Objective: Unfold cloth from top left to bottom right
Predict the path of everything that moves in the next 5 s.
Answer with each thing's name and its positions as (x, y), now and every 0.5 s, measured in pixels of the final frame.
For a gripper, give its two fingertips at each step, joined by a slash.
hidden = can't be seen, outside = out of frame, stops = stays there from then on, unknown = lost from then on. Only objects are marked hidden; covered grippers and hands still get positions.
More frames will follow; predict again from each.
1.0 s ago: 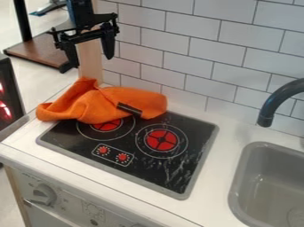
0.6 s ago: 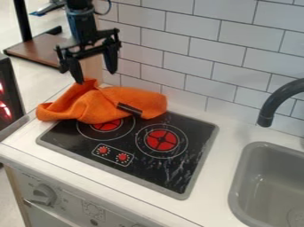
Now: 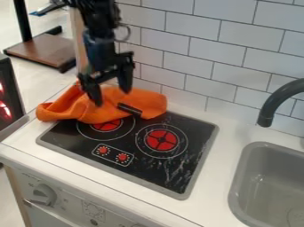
orange cloth: (101, 103) (101, 103) (101, 103) (102, 104) (104, 104) (106, 105) (107, 108) (108, 112) (111, 119) (116, 133) (117, 135)
black robot gripper: (99, 106)/(127, 93) (109, 119)/(132, 105) (119, 123)/(140, 113) (125, 125)/(142, 116) (134, 124)/(145, 119) (140, 123)/(146, 122) (136, 126)/(143, 124) (132, 129)/(140, 126) (121, 147)/(129, 144) (111, 185)/(119, 181) (112, 190)/(121, 186)

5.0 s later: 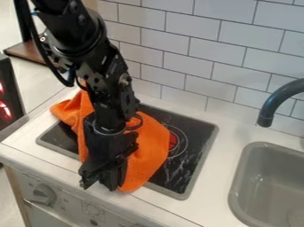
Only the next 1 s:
black robot gripper: (112, 190)/(121, 186) (103, 196)/(127, 179) (106, 159)/(138, 141)

